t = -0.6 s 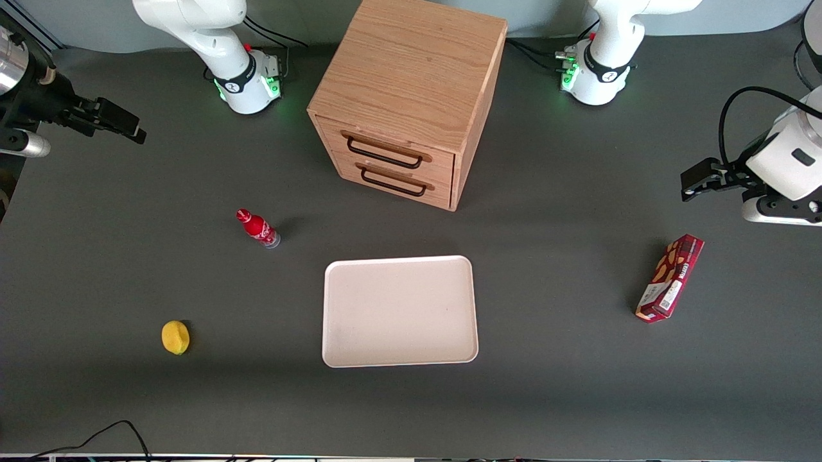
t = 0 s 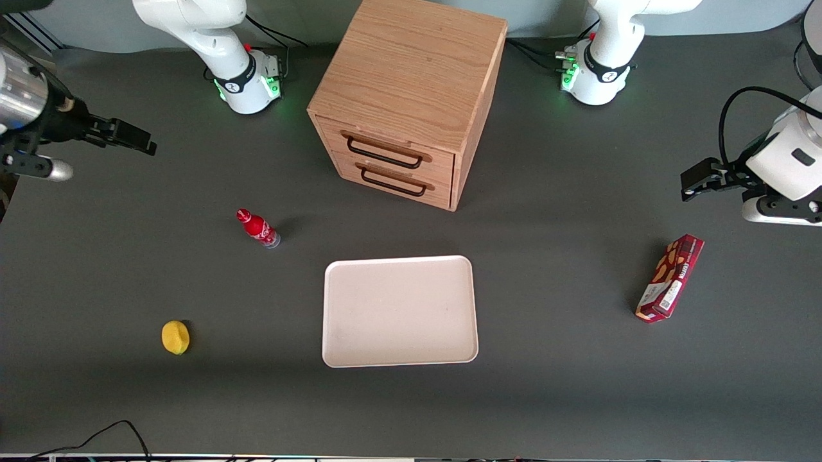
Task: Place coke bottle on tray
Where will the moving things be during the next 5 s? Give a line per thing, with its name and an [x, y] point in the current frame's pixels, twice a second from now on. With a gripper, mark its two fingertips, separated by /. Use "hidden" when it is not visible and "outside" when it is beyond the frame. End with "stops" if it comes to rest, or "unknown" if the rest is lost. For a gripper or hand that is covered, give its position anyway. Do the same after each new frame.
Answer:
red coke bottle: [258, 228] [258, 228] [258, 228] [258, 228] [219, 203] [248, 239] [298, 291] [334, 329] stops
left gripper: [153, 154]/[157, 145] [186, 177]/[190, 167] [219, 200]/[224, 189] [252, 224]/[258, 211] [208, 193]/[215, 178] [230, 236]/[235, 224] [283, 295]/[289, 285] [329, 336]/[335, 326] [311, 313]/[317, 303] [227, 222]/[231, 211] [141, 158]/[145, 149]

